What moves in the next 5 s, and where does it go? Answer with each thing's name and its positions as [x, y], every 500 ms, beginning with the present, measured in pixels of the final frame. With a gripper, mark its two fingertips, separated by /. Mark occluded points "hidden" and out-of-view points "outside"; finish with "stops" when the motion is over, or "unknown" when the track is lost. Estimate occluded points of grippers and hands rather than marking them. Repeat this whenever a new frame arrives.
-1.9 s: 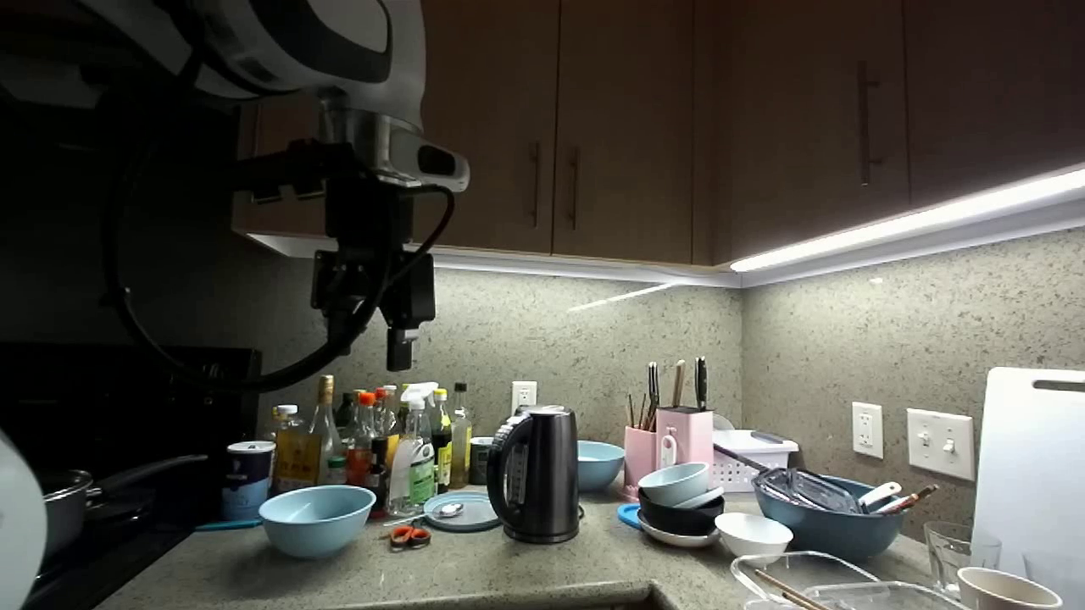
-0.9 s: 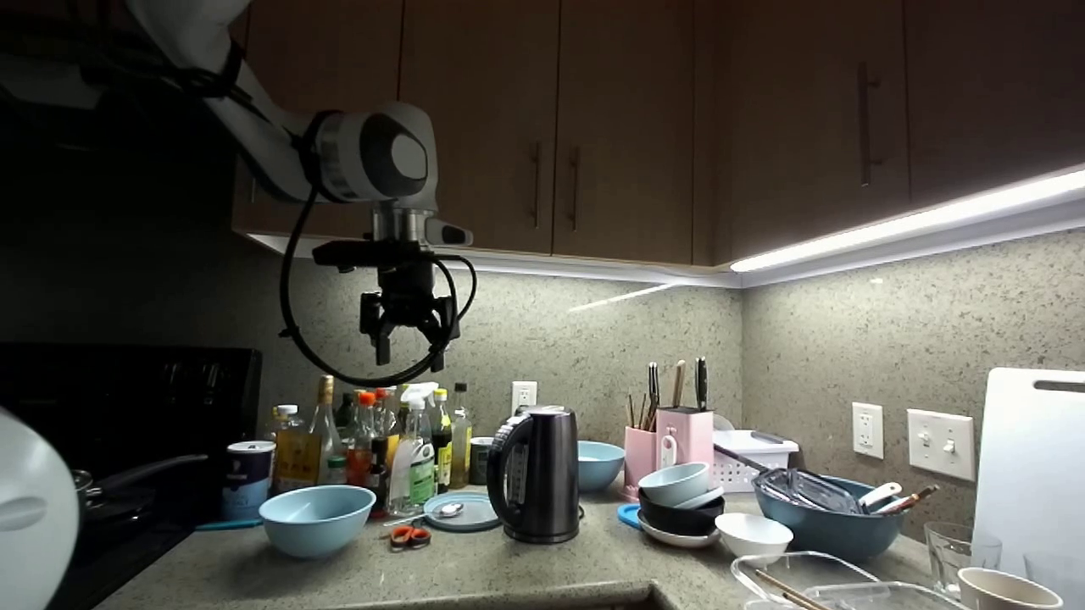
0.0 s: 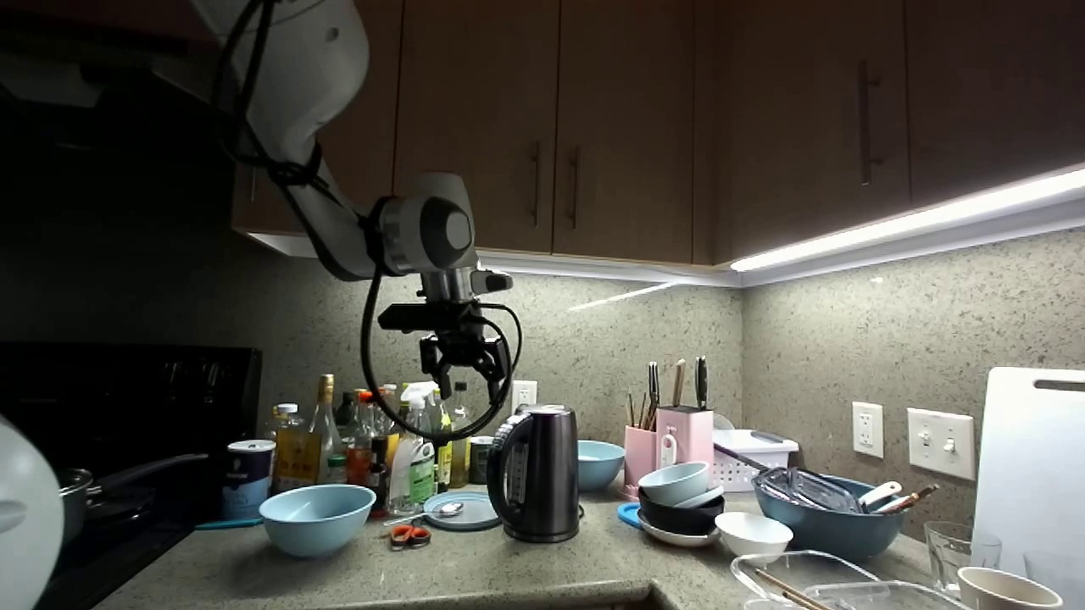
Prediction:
gripper: [493, 404]/[448, 400] [490, 429]/[446, 426] [496, 423]/[448, 429] [497, 423]/[447, 431] [504, 421]/[454, 432] [504, 421]/[455, 434] [504, 411]/[463, 423] [521, 399]/[486, 419] [525, 407]/[491, 432] [526, 407]/[492, 432] [532, 412]/[499, 438]

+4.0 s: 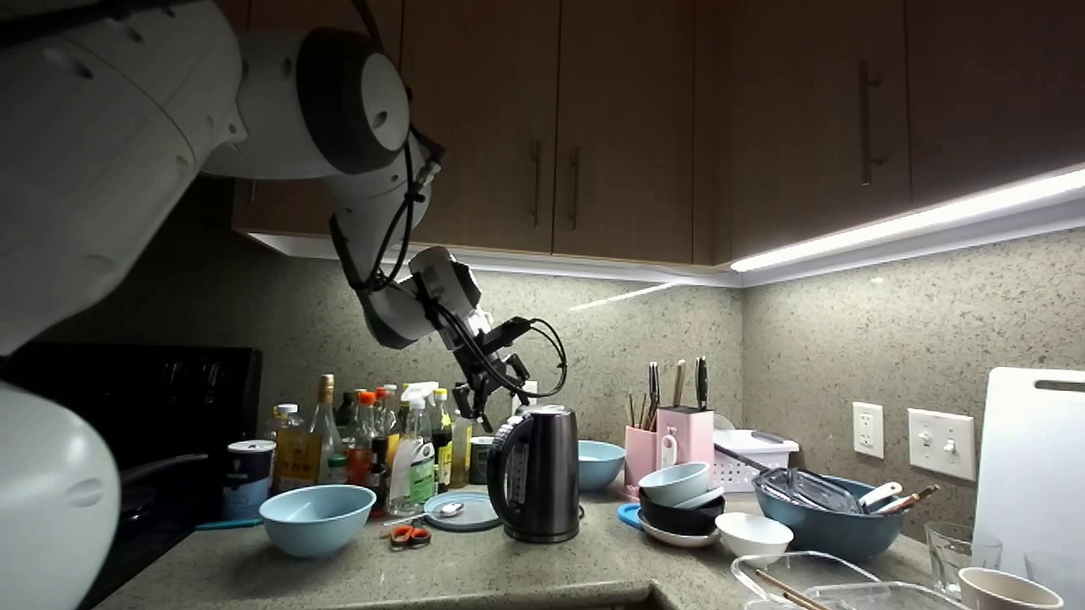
gripper: [525, 407]/[491, 432] [526, 407]/[492, 432] [532, 412]/[499, 438] [531, 413]/[497, 438] [529, 413]/[494, 438] [540, 415]/[503, 439] [555, 426]/[515, 449] [554, 420]/[513, 442] [527, 421]/[482, 438] [531, 424]/[490, 439] [533, 419]/[499, 437]

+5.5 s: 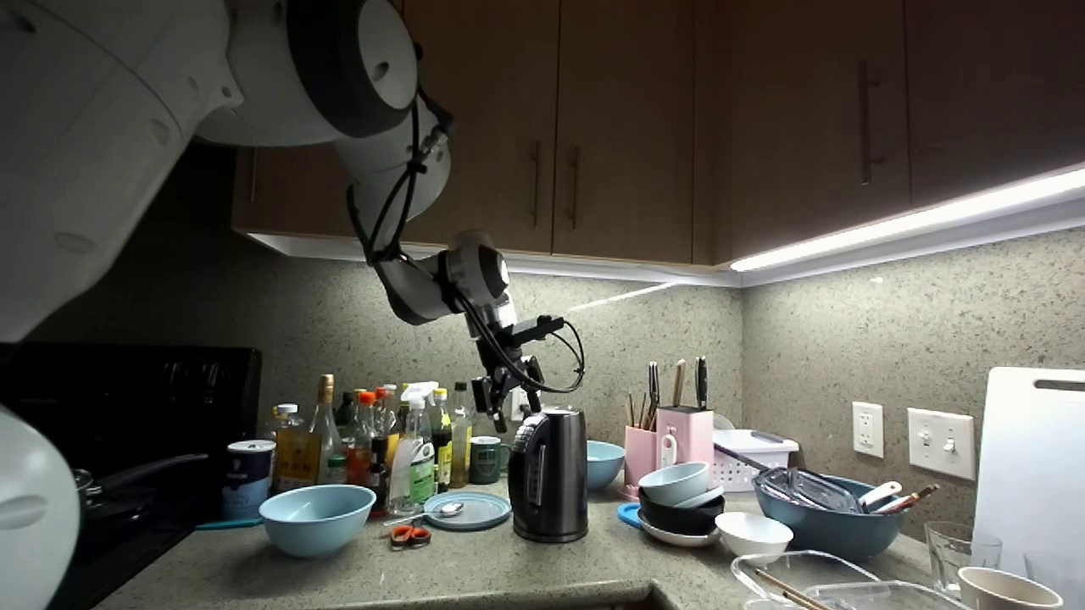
gripper: [535, 414]/[504, 433] [554, 419]/[525, 443] [553, 421]/[525, 445] [554, 421]/[526, 445] [553, 415]/[525, 441] [544, 395]/[517, 423] [547, 385]/[521, 415] [537, 410]/[505, 438] stops

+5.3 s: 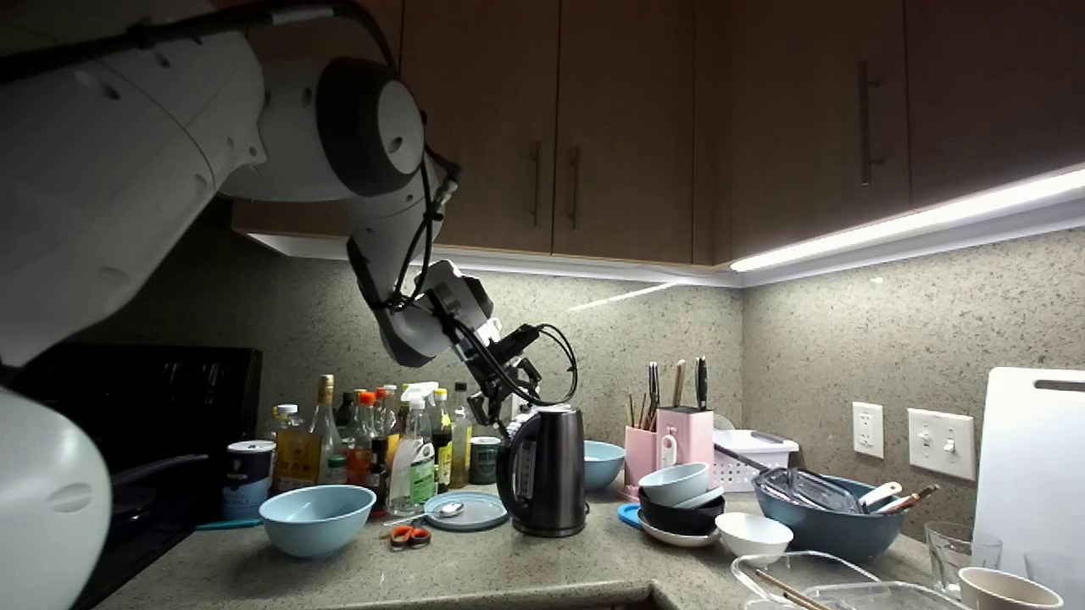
dark metal electric kettle: [544, 471] [547, 471] [553, 470] [559, 469] [565, 468] stops
gripper: [538, 407]/[508, 435] [541, 412]/[510, 440] [551, 412]/[521, 439] [555, 413]/[523, 438] [571, 423]/[539, 449] [579, 423]/[547, 449] [585, 445]/[550, 470] [591, 452]/[555, 477] [557, 424]/[516, 441] [529, 397]/[486, 410] [541, 417]/[503, 431]

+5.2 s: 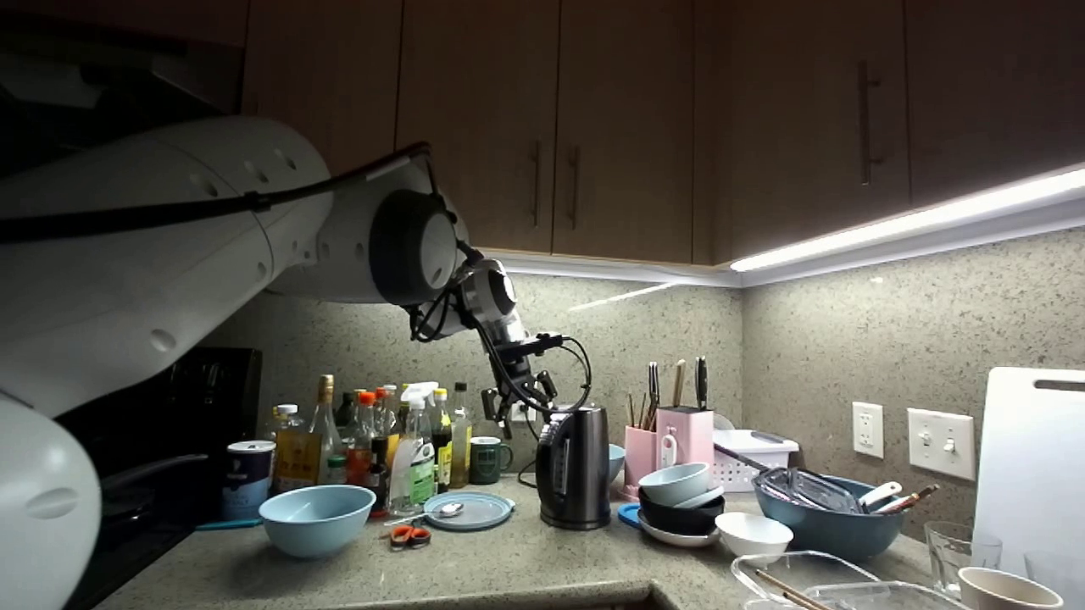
gripper: [548, 424]/[511, 440] [554, 409]/[524, 428] [556, 403]/[528, 423] [567, 394]/[551, 416] [566, 397]/[549, 419] [567, 409]/[547, 431] [571, 412]/[549, 434] [572, 414]/[550, 437] [557, 410]/[536, 435] [535, 405]/[515, 431] [542, 399]/[522, 426]

